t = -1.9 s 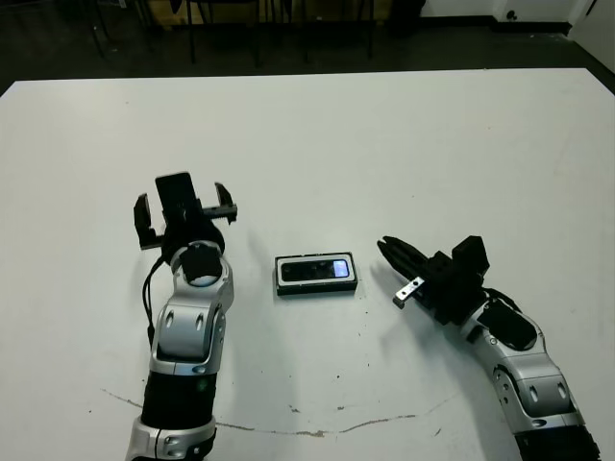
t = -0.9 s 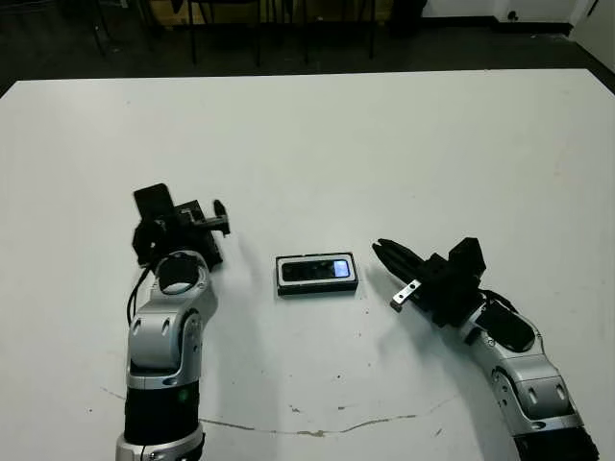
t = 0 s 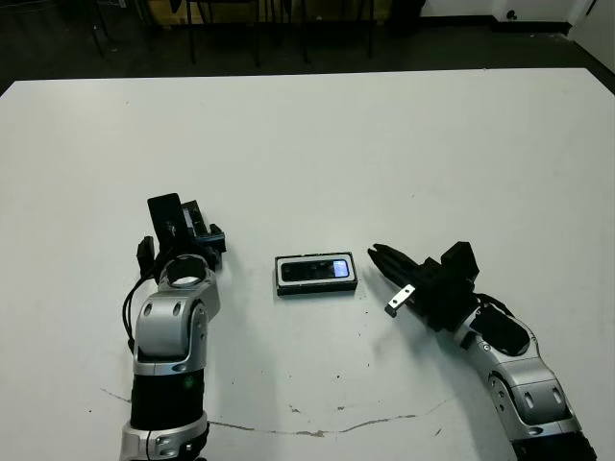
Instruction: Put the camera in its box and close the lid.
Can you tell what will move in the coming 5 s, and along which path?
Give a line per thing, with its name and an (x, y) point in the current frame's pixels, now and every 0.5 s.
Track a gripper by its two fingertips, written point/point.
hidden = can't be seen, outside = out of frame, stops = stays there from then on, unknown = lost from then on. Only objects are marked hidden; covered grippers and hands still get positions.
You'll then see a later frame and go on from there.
black box lid: (190, 236) (190, 236) (190, 236) (198, 237) (199, 243) (199, 207) (219, 195) (253, 219) (264, 234) (277, 244) (292, 253)
left gripper: (148, 238)/(213, 226) (154, 241)/(224, 230) (148, 250)/(216, 231) (171, 246)/(223, 234) (176, 244)/(222, 242) (177, 201)/(219, 219) (201, 183)/(236, 215) (239, 201)/(264, 240) (251, 218)/(274, 254) (263, 229)/(284, 263) (278, 237)/(296, 272)
right gripper: (368, 250)/(374, 245) (368, 253)/(374, 248) (369, 252)/(375, 247) (369, 252)/(375, 248) (370, 255)/(375, 250) (386, 240)/(392, 235) (403, 216)/(410, 211) (414, 194)/(420, 189) (414, 195)/(421, 190) (414, 198)/(421, 194) (416, 200)/(423, 195)

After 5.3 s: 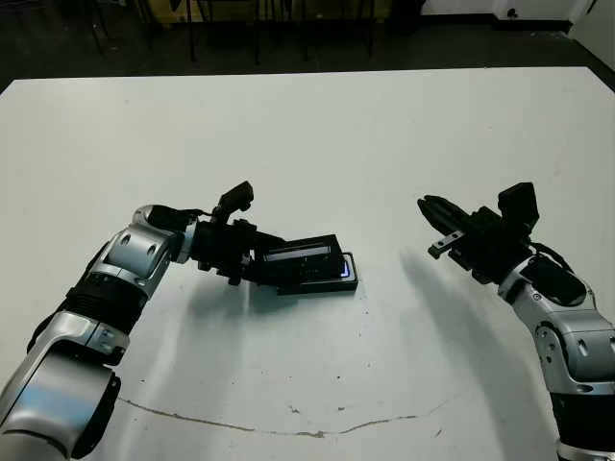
black box lid: (300, 260) (302, 262) (305, 265) (306, 265) (311, 266) (317, 267) (324, 268) (329, 271) (330, 273) (325, 273) (320, 273)
left gripper: (286, 242)/(301, 279) (289, 244)/(304, 283) (292, 246)/(308, 286) (293, 247)/(309, 286) (298, 248)/(314, 288) (303, 249)/(319, 290) (309, 250)/(324, 292) (317, 251)/(328, 294) (319, 252)/(329, 296) (305, 252)/(314, 302) (287, 253)/(295, 309)
right gripper: (418, 201)/(425, 196) (418, 202)/(424, 198) (417, 204)/(424, 199) (416, 208)/(423, 203) (416, 209)/(423, 204) (416, 210)/(422, 205) (415, 211)/(422, 206) (418, 211)/(424, 206) (417, 212)/(424, 207) stops

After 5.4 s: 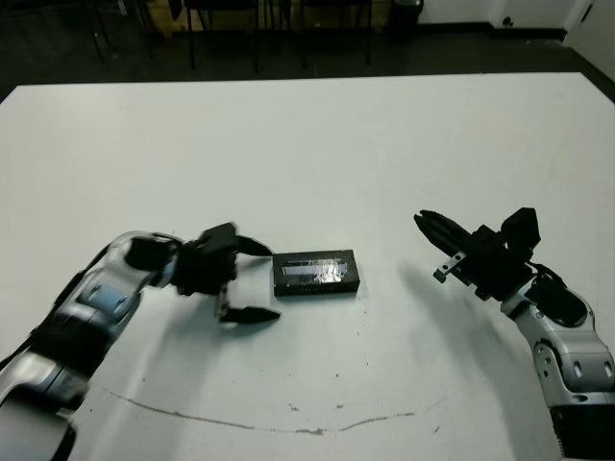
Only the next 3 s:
left gripper: (273, 254)/(281, 315) (177, 241)/(214, 293) (243, 182)/(281, 195) (325, 236)/(333, 238) (270, 219)/(279, 221) (215, 202)/(224, 203) (160, 184)/(169, 185)
right gripper: (414, 216)/(421, 211) (408, 218)/(414, 213) (402, 217)/(407, 212) (403, 220)/(409, 216) (404, 217)/(411, 213) (406, 214)/(413, 210) (407, 211)/(415, 207)

